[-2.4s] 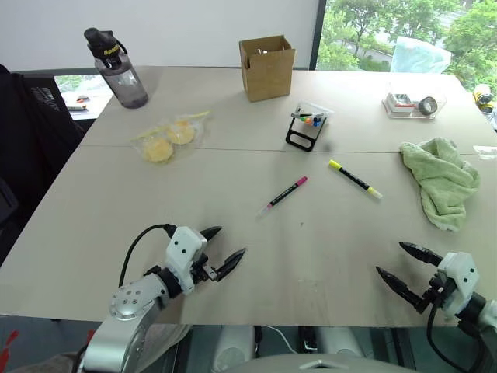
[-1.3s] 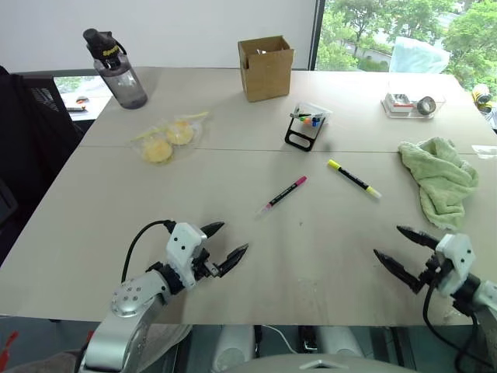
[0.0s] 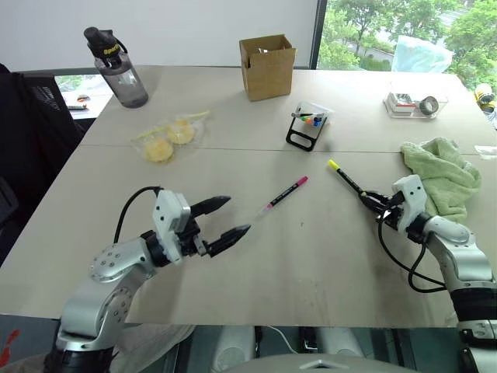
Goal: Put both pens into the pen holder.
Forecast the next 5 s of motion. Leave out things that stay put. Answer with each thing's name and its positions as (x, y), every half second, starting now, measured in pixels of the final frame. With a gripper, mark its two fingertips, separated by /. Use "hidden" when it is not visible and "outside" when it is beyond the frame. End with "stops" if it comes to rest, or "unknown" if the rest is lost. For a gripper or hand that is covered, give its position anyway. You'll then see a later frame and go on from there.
black pen with yellow cap: (353, 182) (309, 159) (284, 155) (283, 153) (293, 182) (298, 190) (294, 190) (308, 140) (300, 114) stops
left gripper: (231, 197)/(251, 225) (256, 141)/(271, 138) (269, 124)/(275, 120) (268, 121)/(272, 118) (300, 156)/(303, 160) (312, 167)/(316, 173) (312, 166)/(315, 172) (258, 136)/(275, 151) (234, 121)/(259, 138) (230, 125)/(255, 140) (230, 127)/(254, 141)
right gripper: (359, 195)/(363, 191) (320, 179)/(325, 174) (301, 180)/(305, 173) (298, 187)/(309, 173) (296, 202)/(307, 184) (287, 202)/(292, 193) (282, 197)/(286, 192) (298, 149)/(302, 142) (286, 112)/(289, 104) (287, 107)/(291, 99) (287, 106)/(290, 98)

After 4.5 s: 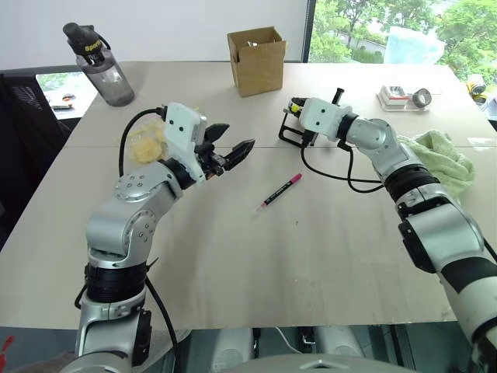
black pen with pink cap: (282, 196) (282, 196) (282, 196) (282, 196) (282, 196) (284, 193) (293, 182) (318, 162) (321, 164) (329, 169) (332, 180)
left gripper: (230, 125)/(255, 140) (230, 127)/(254, 141) (230, 126)/(256, 141) (237, 161)/(259, 175) (254, 186)/(273, 201) (267, 198)/(274, 205) (276, 194)/(280, 197) (295, 181)/(299, 185) (296, 184)/(301, 187) (300, 189)/(304, 194) (297, 199)/(301, 204)
right gripper: (287, 107)/(291, 99) (287, 106)/(290, 98) (283, 117)/(297, 78) (288, 159)/(300, 125) (313, 193)/(328, 165) (326, 201)/(346, 177) (318, 188)/(336, 171) (311, 159)/(320, 156) (310, 168)/(317, 164) (308, 175)/(312, 170) (315, 176)/(318, 172)

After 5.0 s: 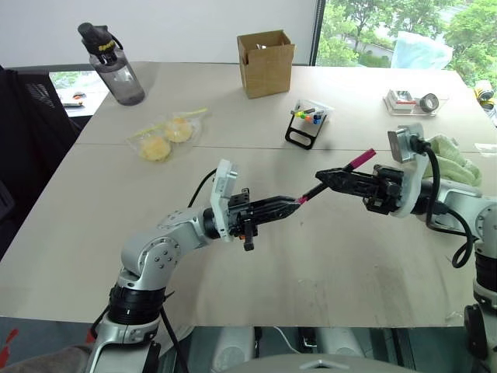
black pen with pink cap: (332, 180) (333, 176) (334, 174) (331, 177) (317, 187) (316, 176) (316, 126) (306, 113) (303, 111) hidden hidden
left gripper: (297, 199)/(301, 204) (298, 194)/(303, 198) (298, 191)/(303, 197) (300, 188)/(305, 196) (300, 171)/(308, 188) (266, 160)/(275, 174) (235, 157)/(249, 173) (234, 136)/(251, 150) (231, 130)/(249, 143) (229, 125)/(248, 139) (229, 124)/(248, 138)
right gripper: (315, 176)/(318, 172) (316, 171)/(318, 167) (317, 169)/(319, 165) (313, 172)/(316, 168) (301, 181)/(304, 177) (301, 172)/(305, 168) (300, 125)/(304, 119) (291, 104)/(295, 96) (287, 101)/(291, 93) (283, 108)/(299, 81) (280, 108)/(299, 73)

